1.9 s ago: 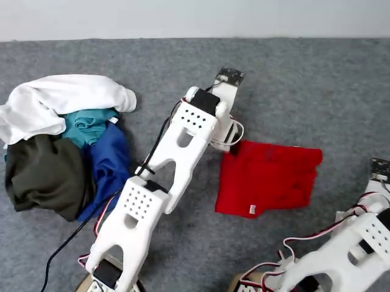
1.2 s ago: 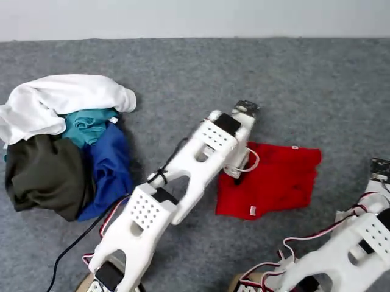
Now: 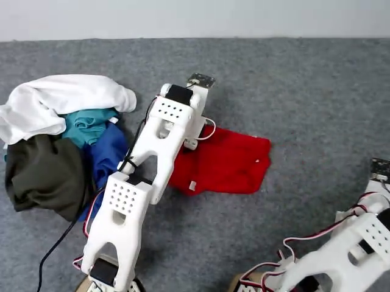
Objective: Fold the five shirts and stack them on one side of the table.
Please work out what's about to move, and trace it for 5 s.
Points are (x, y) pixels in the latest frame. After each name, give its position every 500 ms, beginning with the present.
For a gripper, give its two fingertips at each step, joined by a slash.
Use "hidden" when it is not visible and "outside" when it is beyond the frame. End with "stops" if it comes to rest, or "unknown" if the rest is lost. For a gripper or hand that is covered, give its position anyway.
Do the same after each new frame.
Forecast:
left gripper: (184, 148)/(188, 150) (195, 140)/(199, 142) (175, 133)/(195, 139) (126, 112)/(169, 105) (77, 91)/(144, 71) (63, 108)/(138, 85) (67, 125)/(141, 103) stops
right gripper: (356, 226)/(347, 221) (356, 226)/(347, 221) (347, 219)/(337, 214) (322, 190)/(310, 187) (297, 161)/(283, 160) (285, 149)/(271, 149) (284, 149)/(270, 149) (279, 157)/(267, 158) (274, 155)/(268, 155) (275, 145)/(270, 145) (260, 142)/(254, 144)

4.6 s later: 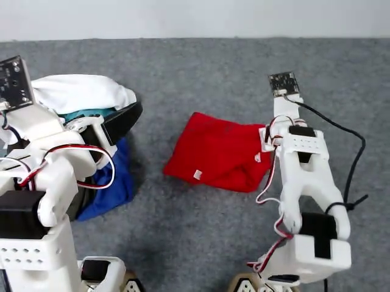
right gripper: (275, 142)/(271, 143) (257, 142)/(250, 144) (238, 142)/(230, 145) (219, 143)/(211, 146) (206, 144)/(198, 147) (207, 144)/(200, 147) (216, 142)/(209, 145) (220, 138)/(212, 141) (216, 134)/(208, 137) (209, 138)/(202, 141) (207, 142)/(201, 144)

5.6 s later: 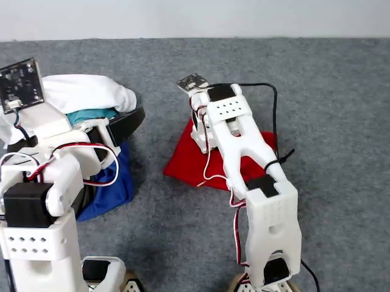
left gripper: (72, 128)/(144, 109) (72, 128)/(144, 109) (72, 128)/(144, 109) (72, 128)/(144, 109) (73, 129)/(144, 111) (74, 129)/(144, 112) (74, 130)/(144, 113) (74, 130)/(144, 113) (76, 132)/(145, 116) (79, 135)/(147, 119) (79, 136)/(147, 120)
right gripper: (208, 146)/(204, 148) (222, 153)/(217, 155) (235, 161)/(230, 162) (248, 168)/(243, 169) (248, 175)/(242, 176) (247, 182)/(240, 183) (247, 190)/(239, 190) (268, 155)/(258, 156) (274, 145)/(263, 146) (277, 143)/(267, 144) (273, 140)/(268, 140)

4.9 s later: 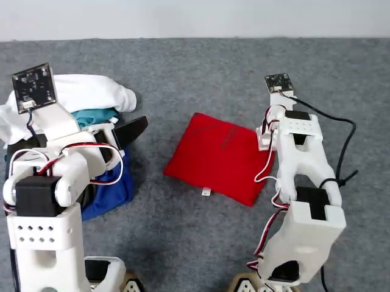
red shirt: (222, 158) (222, 154) (222, 154) (223, 154) (223, 154) (223, 154) (222, 153) (222, 146) (249, 127) (309, 138) (333, 157)
right gripper: (273, 142)/(268, 143) (274, 130)/(269, 130) (276, 139)/(268, 139) (261, 159)/(253, 159) (255, 163)/(248, 163) (256, 163)/(250, 163) (251, 162)/(246, 162) (253, 149)/(249, 148) (281, 129)/(277, 128) (336, 151)/(333, 148) (355, 172)/(351, 168)

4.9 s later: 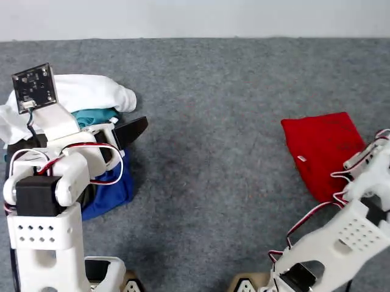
red shirt: (332, 156) (338, 162) (345, 168) (349, 172) (349, 172) (348, 174) stops
left gripper: (79, 136)/(147, 120) (79, 136)/(147, 120) (79, 136)/(147, 120) (79, 136)/(147, 120) (79, 136)/(147, 120) (79, 136)/(147, 120) (81, 140)/(145, 125) (83, 148)/(142, 133) (86, 155)/(139, 141) (96, 163)/(146, 151) (105, 165)/(140, 158)
right gripper: (353, 171)/(350, 167) (359, 176)/(356, 172) (365, 181)/(361, 176) (363, 177)/(357, 172) (338, 179)/(331, 173) (322, 189)/(314, 184) (311, 184)/(303, 181) (298, 172)/(289, 171) (285, 160)/(275, 161) (280, 160)/(269, 162) (279, 166)/(268, 168)

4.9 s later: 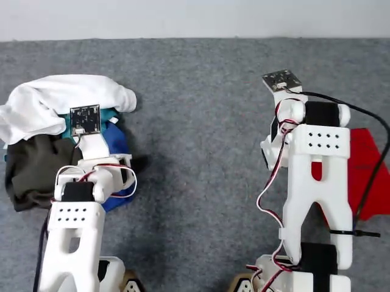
blue shirt: (108, 171) (104, 163) (133, 134) (159, 157) (184, 181) (193, 186) (180, 169) stops
left gripper: (105, 169)/(148, 160) (104, 152)/(110, 152) (102, 84)/(113, 84) (142, 110)/(151, 112) (181, 136)/(188, 140) (185, 142)/(192, 146) (146, 121)/(159, 121) (145, 127)/(180, 120) (166, 162)/(188, 168) (174, 170)/(195, 181) (174, 170)/(194, 180)
right gripper: (279, 164)/(268, 166) (277, 173)/(266, 175) (274, 173)/(263, 173) (277, 173)/(266, 174) (280, 174)/(269, 174) (282, 175)/(271, 175) (282, 176)/(271, 176) (277, 178)/(265, 178) (259, 174)/(244, 176) (242, 171)/(228, 175) (237, 165)/(230, 168)

